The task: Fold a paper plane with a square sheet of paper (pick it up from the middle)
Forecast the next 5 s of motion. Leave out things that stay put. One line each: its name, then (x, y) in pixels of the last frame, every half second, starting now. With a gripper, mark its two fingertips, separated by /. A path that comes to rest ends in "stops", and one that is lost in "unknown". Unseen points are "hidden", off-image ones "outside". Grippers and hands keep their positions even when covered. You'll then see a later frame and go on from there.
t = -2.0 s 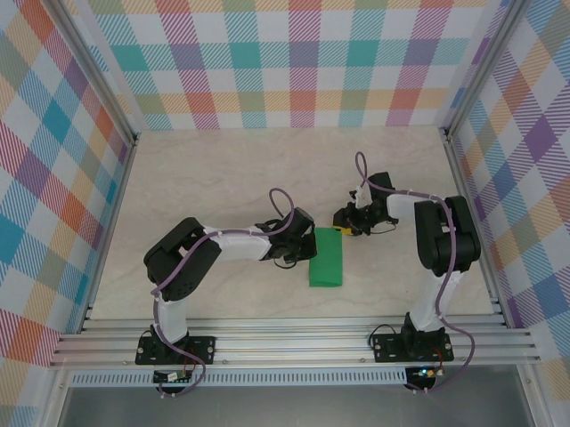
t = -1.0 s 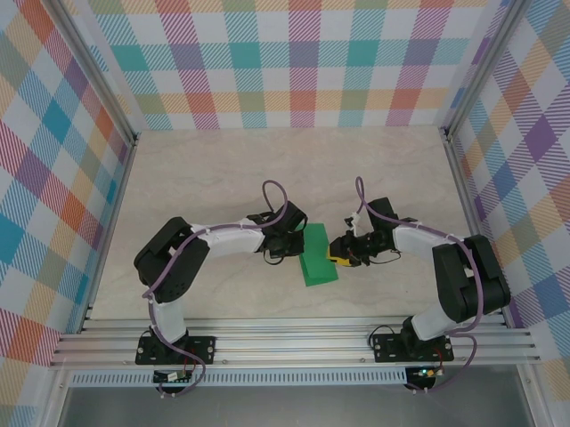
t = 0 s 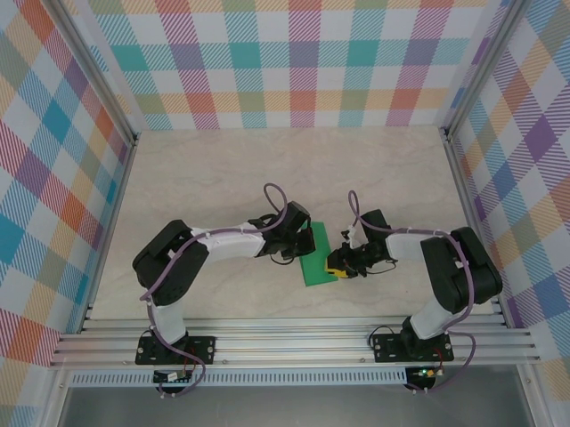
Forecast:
green folded paper: (315, 254) (315, 254) (315, 254) (315, 254) (314, 254) (312, 254) (312, 250) (306, 236) (300, 244) stops
robot's left gripper: (312, 248)/(312, 248) (313, 253)/(313, 252) (313, 257)/(313, 257) (312, 256)/(313, 256) (312, 256)/(312, 256) (310, 257)/(310, 257) (307, 241)/(308, 241) (276, 233)/(278, 233) (282, 239)/(285, 238) (286, 245)/(288, 244) (287, 243)/(292, 241)
robot's right gripper: (325, 269)/(329, 272) (326, 269)/(332, 272) (329, 276)/(335, 279) (331, 266)/(340, 269) (325, 266)/(331, 269) (325, 265)/(329, 268) (325, 265)/(326, 265) (311, 242)/(311, 242) (309, 257)/(315, 261) (313, 237)/(319, 240) (307, 231)/(311, 233)

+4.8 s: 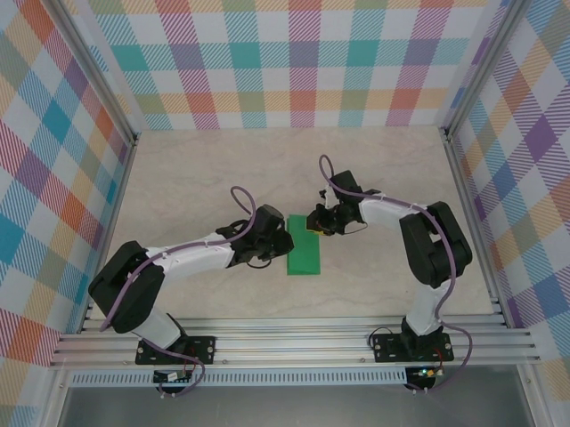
robot's left gripper: (286, 245)/(289, 244) (288, 244)/(297, 240) (296, 249)/(300, 248) stops
robot's right gripper: (307, 228)/(311, 230) (307, 232)/(311, 234) (310, 218)/(313, 219) (309, 221)/(312, 222) (309, 218)/(312, 219) (311, 215)/(314, 216) (312, 215)/(315, 217) (307, 228)/(311, 230) (309, 232)/(312, 234) (311, 243)/(314, 245) (311, 253)/(315, 255)

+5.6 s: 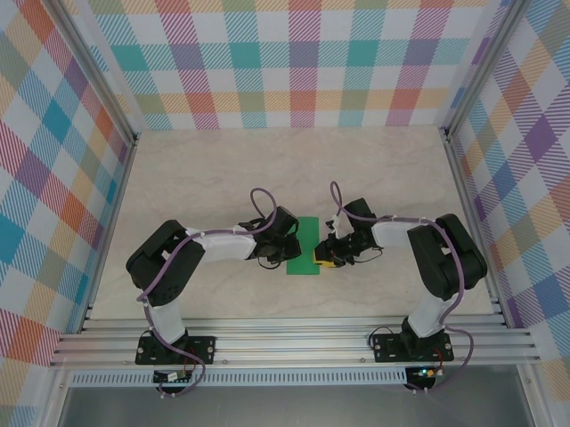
robot's left gripper: (294, 253)/(297, 252) (294, 253)/(297, 252) (294, 253)/(297, 252) (283, 247)/(295, 242) (285, 258)/(298, 251) (291, 256)/(302, 250) (295, 249)/(305, 242) (300, 244)/(306, 237) stops
robot's right gripper: (313, 261)/(316, 263) (312, 265)/(316, 267) (313, 271)/(317, 273) (317, 261)/(324, 263) (317, 253)/(327, 255) (319, 254)/(331, 256) (310, 269)/(328, 264) (298, 272)/(316, 262) (289, 276)/(308, 261) (291, 268)/(306, 257) (297, 263)/(303, 259)

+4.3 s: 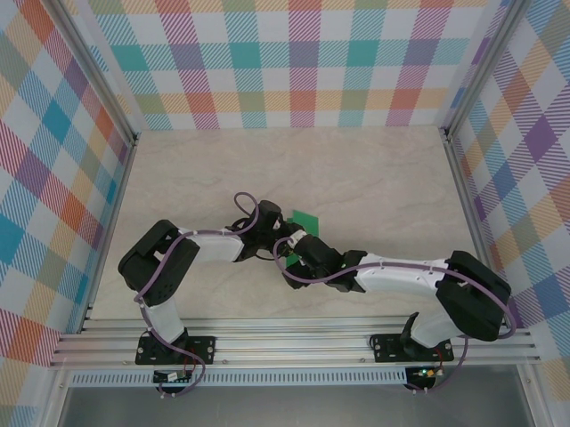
robot's left gripper: (300, 244)/(307, 237) (301, 244)/(307, 237) (298, 243)/(305, 236) (285, 242)/(295, 232) (277, 243)/(287, 236) (288, 246)/(294, 242) (299, 249)/(304, 247) (301, 249)/(307, 246) (301, 247)/(307, 245) stops
robot's right gripper: (288, 272)/(307, 258) (295, 264)/(304, 258) (300, 261)/(302, 259) (302, 257)/(304, 256) (306, 256)/(309, 255) (307, 249)/(310, 248) (310, 247)/(313, 247) (311, 246)/(314, 246) (309, 246)/(316, 246) (311, 248)/(312, 248) (314, 244)/(314, 245)

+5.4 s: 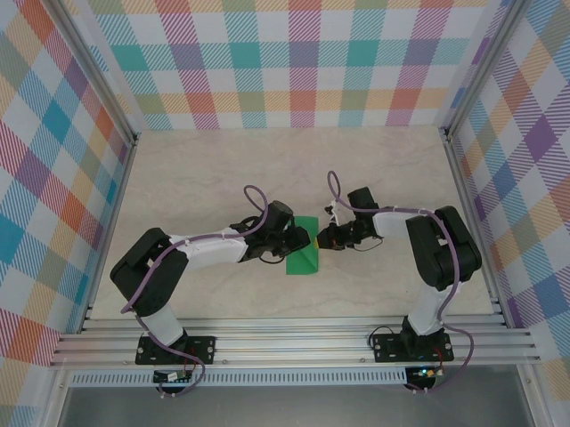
robot's right gripper: (315, 246)/(315, 246) (314, 245)/(315, 245) (315, 248)/(316, 248) (315, 248)/(317, 249) (315, 248)/(316, 249) (315, 248)/(317, 249) (317, 243)/(321, 244) (316, 255)/(318, 255) (313, 262)/(314, 263) (318, 268)/(319, 269) (318, 264)/(320, 265)

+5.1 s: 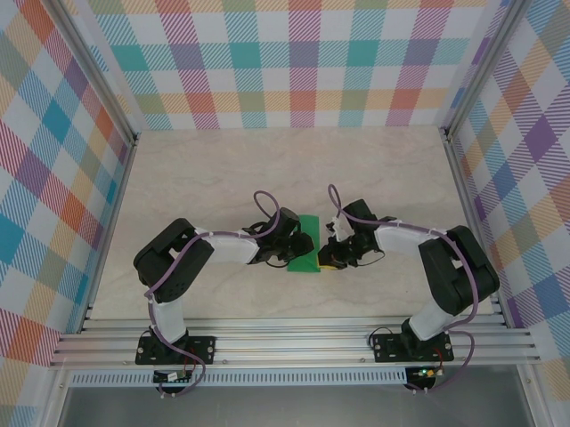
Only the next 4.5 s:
robot's right gripper: (317, 265)/(318, 266) (312, 266)/(314, 267) (311, 264)/(313, 264) (316, 267)/(317, 267) (321, 270)/(322, 271) (311, 265)/(312, 266) (314, 268)/(315, 269) (317, 273)/(319, 274) (321, 279)/(323, 279) (314, 267)/(316, 268)

